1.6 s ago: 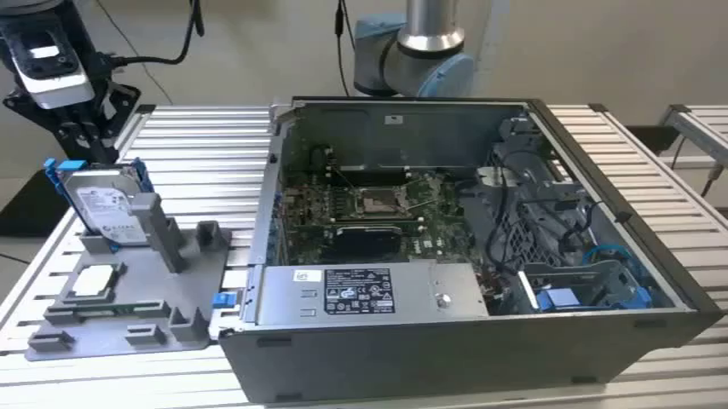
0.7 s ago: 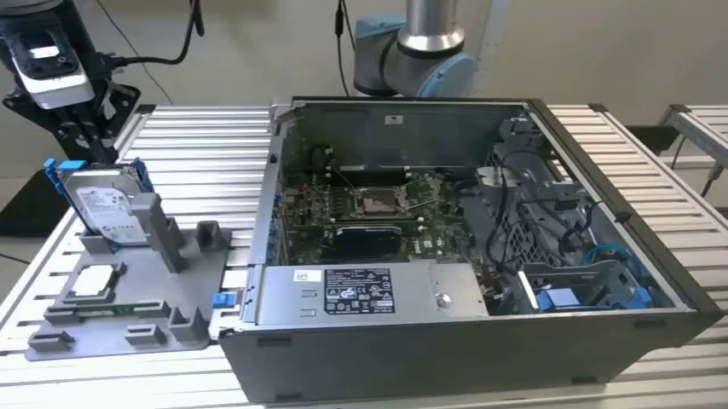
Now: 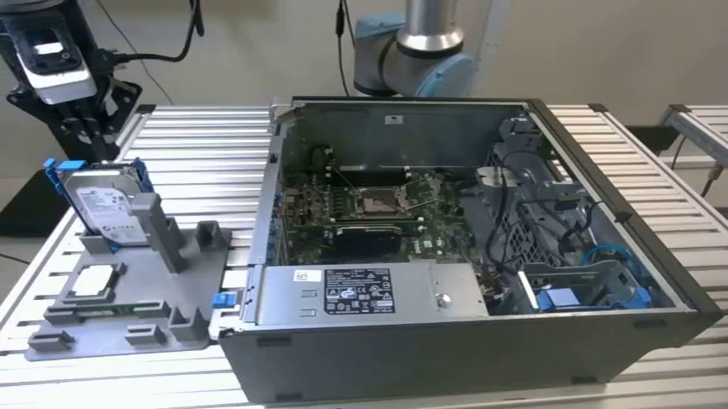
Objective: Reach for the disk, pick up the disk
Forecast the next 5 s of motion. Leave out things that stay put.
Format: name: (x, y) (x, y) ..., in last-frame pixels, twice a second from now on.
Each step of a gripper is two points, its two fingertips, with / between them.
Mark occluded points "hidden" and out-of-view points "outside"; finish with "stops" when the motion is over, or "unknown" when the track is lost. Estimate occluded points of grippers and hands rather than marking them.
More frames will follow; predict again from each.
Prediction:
gripper: (115, 154)/(115, 154) (101, 150)/(101, 150) (83, 150)/(83, 150) (70, 150)/(70, 150) stops

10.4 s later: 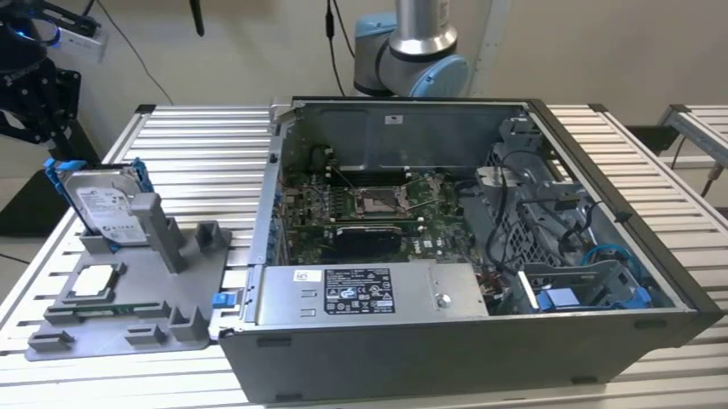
gripper: (70, 157)/(70, 157) (70, 157)/(70, 157) (72, 158)/(72, 158) (77, 162)/(77, 162) (78, 165)/(78, 165) (93, 143)/(57, 184) (93, 148)/(62, 189) (95, 154)/(66, 195) (97, 159)/(70, 200) (100, 164)/(74, 205) (102, 169)/(77, 210)

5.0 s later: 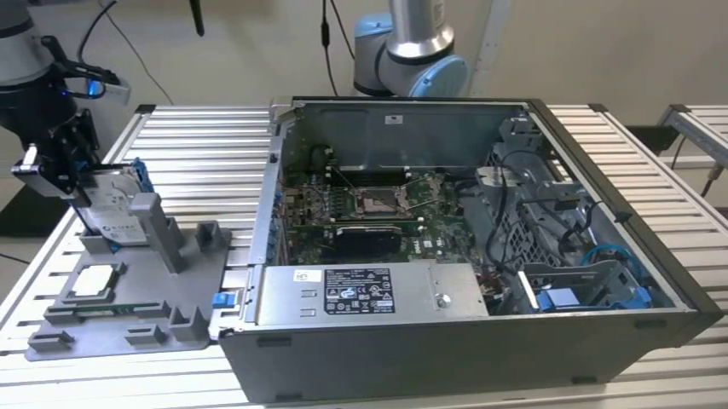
gripper: (102, 169)/(77, 210) (105, 173)/(81, 214) (106, 173)/(82, 215) (106, 174)/(82, 215) (99, 200)/(99, 200) (99, 200)/(99, 200) (100, 200)/(100, 200) (99, 200)/(99, 200) (99, 199)/(99, 199) (95, 194)/(95, 194) (93, 190)/(93, 190)

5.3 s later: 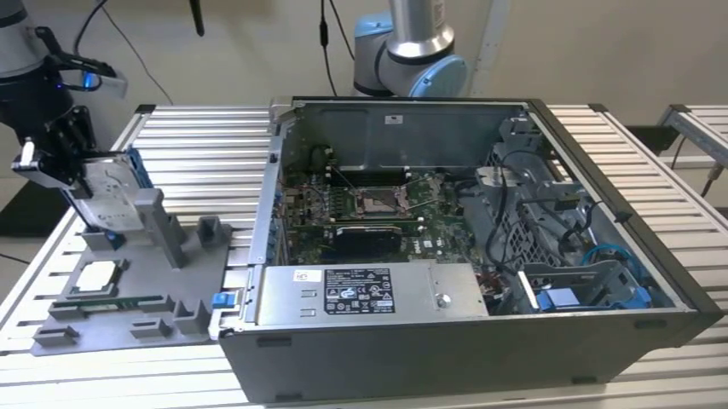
hard disk in blue caddy: (109, 192) (108, 190) (108, 189) (107, 187) (106, 186) (105, 185) (105, 184) (105, 183) stops
gripper: (92, 189)/(92, 189) (91, 186)/(91, 186) (89, 184)/(89, 184) (88, 182)/(88, 182) (87, 181)/(87, 181) (87, 180)/(87, 180) (86, 179)/(86, 179) (86, 179)/(86, 179) (86, 178)/(86, 178) (85, 178)/(85, 178) (82, 173)/(82, 173)

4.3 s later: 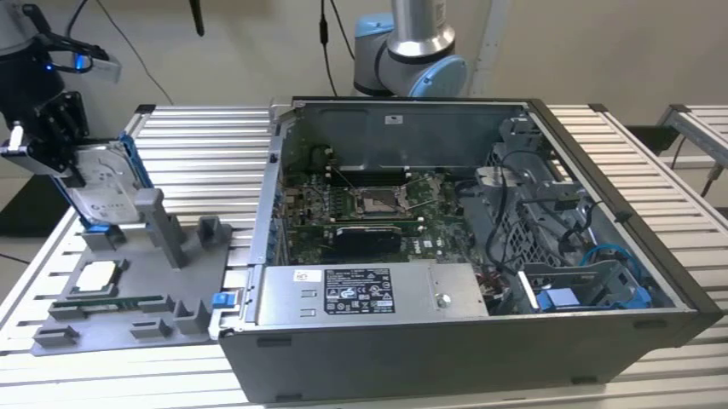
hard disk in blue caddy: (105, 182) (103, 179) (101, 176) (100, 173) (99, 172) (98, 168) (97, 165) (96, 162) (94, 159) (92, 157) (91, 154)
gripper: (85, 178)/(85, 178) (84, 175)/(84, 175) (81, 171)/(81, 171) (79, 168)/(79, 168) (78, 166)/(78, 166) (76, 164)/(76, 164) (74, 160)/(74, 160) (73, 158)/(73, 158) (71, 155)/(71, 155) (69, 152)/(69, 152) (67, 148)/(67, 148)

